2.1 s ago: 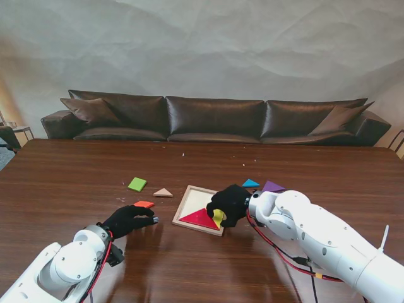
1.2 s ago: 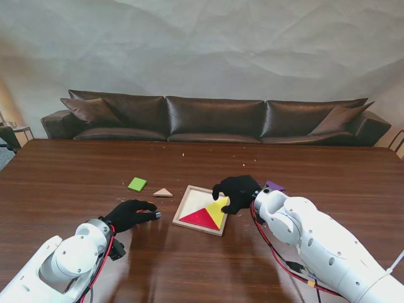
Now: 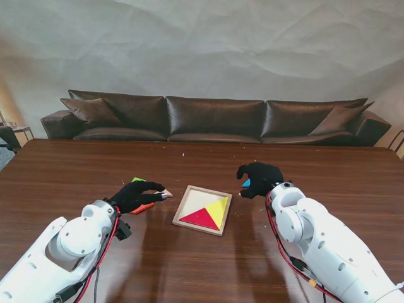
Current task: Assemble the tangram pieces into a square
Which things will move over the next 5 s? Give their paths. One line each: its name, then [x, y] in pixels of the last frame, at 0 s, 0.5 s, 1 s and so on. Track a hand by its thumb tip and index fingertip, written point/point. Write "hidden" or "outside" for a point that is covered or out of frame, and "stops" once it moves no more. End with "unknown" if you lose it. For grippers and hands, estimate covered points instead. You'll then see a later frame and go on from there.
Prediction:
purple triangle piece: hidden [271, 187] [271, 187] [271, 187] [271, 188] [271, 189] [271, 189] [270, 187] [258, 183] [224, 188] [199, 196]
left robot hand: [167, 196]/[164, 189] [166, 195]/[163, 187] [165, 196]/[162, 189] [165, 198]/[162, 192] [166, 199]/[162, 193] [167, 200]/[163, 195] [166, 202]/[163, 196] [165, 202]/[161, 197] [165, 201]/[161, 195] stops
right robot hand: [240, 194]/[239, 178] [256, 190]/[253, 176] [265, 190]/[262, 176] [267, 192]/[262, 178] [269, 193]/[264, 181] [272, 194]/[268, 183] [273, 195]/[268, 184] [273, 194]/[266, 184] [262, 189]/[255, 179] [226, 194]/[219, 185] [203, 201]/[194, 192]

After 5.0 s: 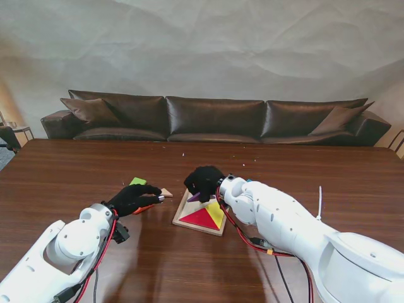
purple triangle piece: [199, 196] [194, 201] [192, 204] [192, 204] [192, 204] [192, 204] [191, 204] [191, 204] [192, 201] [193, 198] [193, 197]
right robot hand: [203, 201]/[193, 193] [199, 205]/[188, 198] [198, 208]/[187, 201] [197, 207]/[183, 197] [192, 203]/[178, 193] [193, 204]/[180, 197] [201, 212]/[187, 207] [204, 215]/[190, 210] [205, 213]/[191, 207] [206, 211]/[192, 204] [206, 208]/[193, 202]

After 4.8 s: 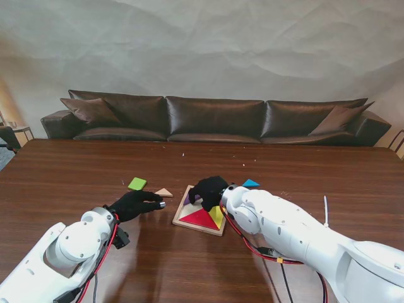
right robot hand: [206, 210]/[193, 203] [206, 205]/[195, 199] [211, 194]/[206, 187] [230, 187]/[228, 179] [241, 186]/[238, 176] [248, 186]/[245, 176] [251, 188]/[247, 179] [251, 190]/[247, 180] [250, 191]/[246, 183] [250, 193]/[244, 185] [249, 194]/[243, 186]

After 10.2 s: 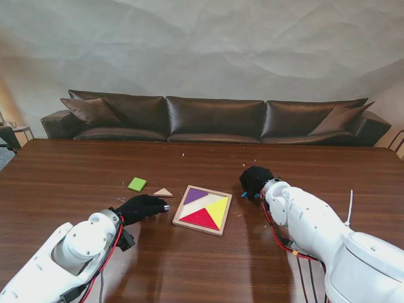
blue triangle piece: [250, 194] [251, 193] [247, 193] [242, 189] [230, 188] [215, 193] [203, 198] [201, 199] [201, 199] [203, 199] [205, 200]
right robot hand: [251, 199]/[246, 191] [251, 197]/[247, 190] [245, 196]/[244, 189] [239, 190]/[239, 184] [228, 189]/[230, 183] [212, 193]/[217, 187] [198, 197]/[205, 192] [196, 198]/[204, 194] [196, 198]/[204, 194] [198, 198]/[206, 194] [201, 198]/[208, 195]

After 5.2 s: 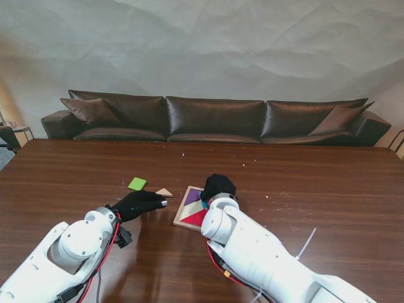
right robot hand: [203, 199]/[209, 195] [206, 199]/[210, 194] [208, 198]/[207, 193] [209, 198]/[203, 193] [210, 200]/[203, 194] [214, 200]/[206, 194] [217, 198]/[210, 193] [215, 200]/[207, 195] [213, 206]/[202, 200] [213, 215]/[201, 207] [215, 215]/[202, 208]

